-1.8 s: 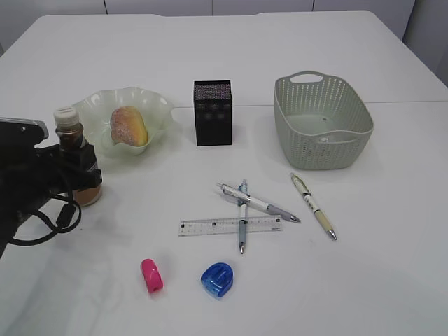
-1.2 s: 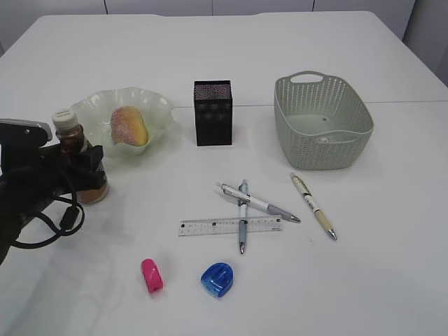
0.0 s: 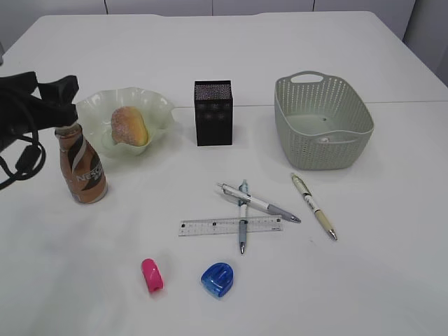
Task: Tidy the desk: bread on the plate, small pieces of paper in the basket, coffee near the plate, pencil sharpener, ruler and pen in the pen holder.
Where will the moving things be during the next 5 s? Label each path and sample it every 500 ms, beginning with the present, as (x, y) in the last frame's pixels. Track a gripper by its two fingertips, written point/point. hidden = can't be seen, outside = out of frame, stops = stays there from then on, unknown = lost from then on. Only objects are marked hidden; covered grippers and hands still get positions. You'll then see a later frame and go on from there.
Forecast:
robot's left gripper: (43, 77)/(76, 81) outside/(32, 34) (20, 89)/(56, 92) (32, 173)/(69, 169) (106, 255)/(140, 253) (131, 263)/(163, 260) (139, 262)/(170, 259) (140, 273)/(170, 271) (142, 274)/(172, 272) (142, 281)/(172, 279) (147, 281)/(173, 280)

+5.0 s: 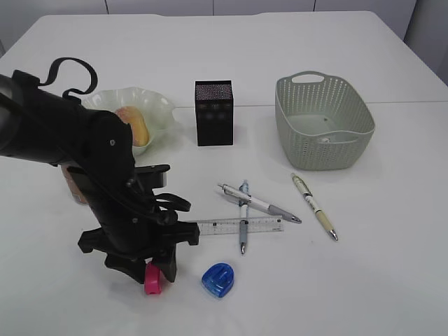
pink pencil sharpener: (153, 278) (152, 278) (152, 278) (152, 278) (149, 283) (145, 288) (148, 253) (155, 186) (163, 111) (208, 46) (211, 46)
robot's left gripper: (148, 281)/(173, 280) (145, 284)/(166, 284) (144, 284)/(165, 284) (146, 285)/(165, 284) (147, 284)/(164, 284) (144, 292)/(156, 293) (139, 294)/(151, 295) (158, 212)/(170, 213) (165, 110)/(175, 113) (206, 40)/(216, 41) (212, 51)/(221, 51)

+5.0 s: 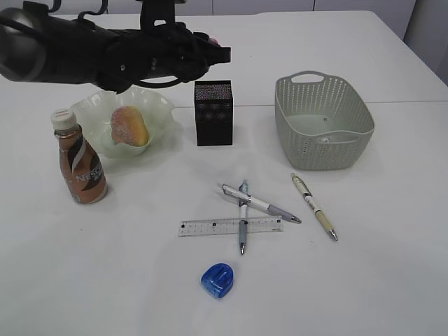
pink pencil sharpener: (211, 45) (220, 52) (206, 71) hidden hidden hidden hidden (221, 75) (221, 73) hidden hidden
robot's left gripper: (213, 53)/(222, 53) (224, 58)/(232, 58) (208, 77)/(216, 77) (208, 85)/(216, 85) (212, 84)/(220, 84) (214, 84)/(222, 84) (221, 83)/(230, 83) (222, 80)/(231, 80) (223, 75)/(232, 75) stops

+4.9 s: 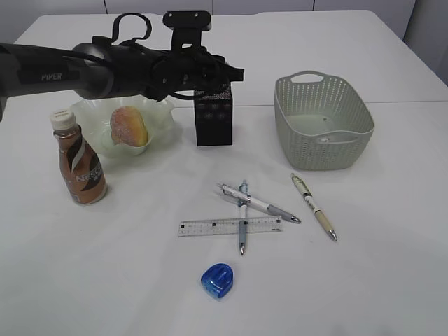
robot's left gripper: (224, 71)/(233, 72) (222, 78)/(231, 78) (219, 78)/(233, 79) (214, 74)/(229, 75) (191, 56)/(207, 57) (178, 99)/(194, 103) (225, 144)/(242, 150) (204, 231)/(226, 246) (199, 256)/(232, 281) (201, 267)/(234, 291) (209, 265)/(240, 287)

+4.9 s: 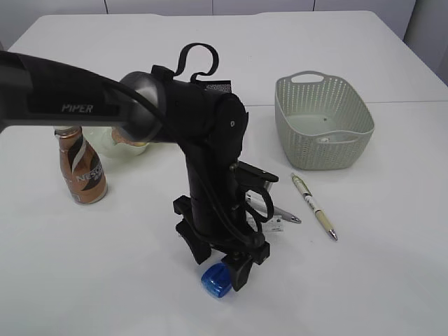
blue pencil sharpener: (218, 279) (218, 279) (215, 280) (224, 264) (230, 195) (220, 119) hidden hidden hidden hidden hidden
robot's left gripper: (208, 265)/(240, 288) (207, 272)/(238, 294) (209, 282)/(227, 295) (210, 283)/(226, 294) (237, 197)/(253, 206) (215, 115)/(231, 121) (225, 53)/(241, 58) (221, 39)/(237, 42) (223, 55)/(238, 58) (218, 62)/(233, 63) (218, 62)/(233, 63)

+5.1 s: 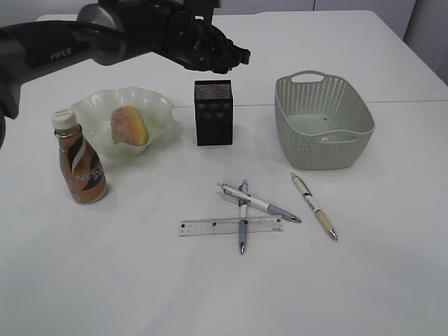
robot's left gripper: (218, 62)/(233, 63) (215, 65)/(230, 66) (215, 65)/(230, 66) (215, 64)/(230, 66) (213, 63)/(229, 66) (212, 62)/(230, 65) (212, 60)/(232, 64) (199, 59)/(219, 62) (200, 105)/(217, 111) (220, 102)/(234, 111) (207, 177)/(218, 190)

